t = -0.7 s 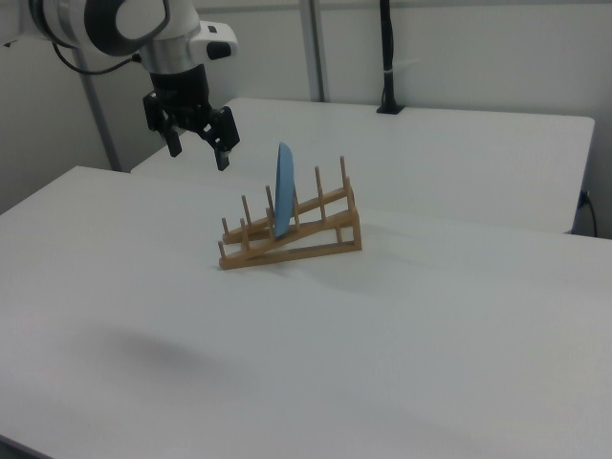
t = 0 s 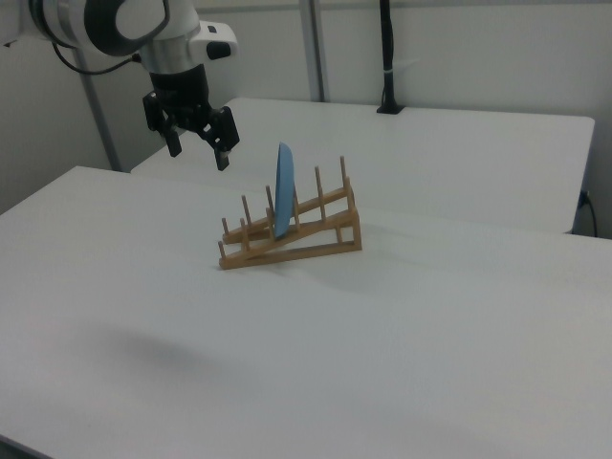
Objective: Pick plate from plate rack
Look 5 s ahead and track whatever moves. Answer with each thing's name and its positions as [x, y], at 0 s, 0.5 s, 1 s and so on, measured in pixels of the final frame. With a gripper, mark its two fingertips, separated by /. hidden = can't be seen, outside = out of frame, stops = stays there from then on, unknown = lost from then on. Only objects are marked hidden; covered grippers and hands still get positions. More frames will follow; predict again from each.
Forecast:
blue plate: [284, 190] [284, 190] [284, 190] [284, 190] [284, 190] [284, 190] [284, 190] [283, 189] [265, 188] [242, 186] [223, 220]
gripper: [224, 167]/[180, 156] [223, 168]/[180, 156] [223, 173]/[176, 163] [235, 180]/[186, 174] [298, 151]/[253, 149] [314, 152]/[275, 148] [299, 163]/[266, 159] [295, 169]/[279, 167] [299, 161]/[296, 161] [290, 142]/[287, 141] [246, 204]/[242, 202]

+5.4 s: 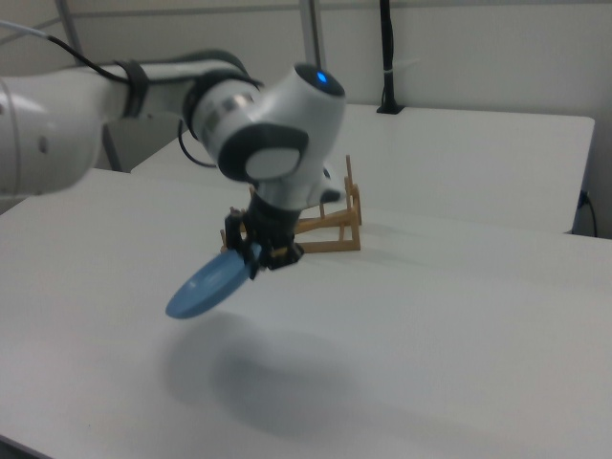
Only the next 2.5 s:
blue plate: [213, 282] [232, 317] [233, 324] [231, 328] stops
gripper: [254, 276]/[251, 274] [273, 319]/[270, 317] [280, 342]/[275, 338] [300, 321]/[263, 299] [249, 217]/[208, 187] [197, 180]/[167, 162]

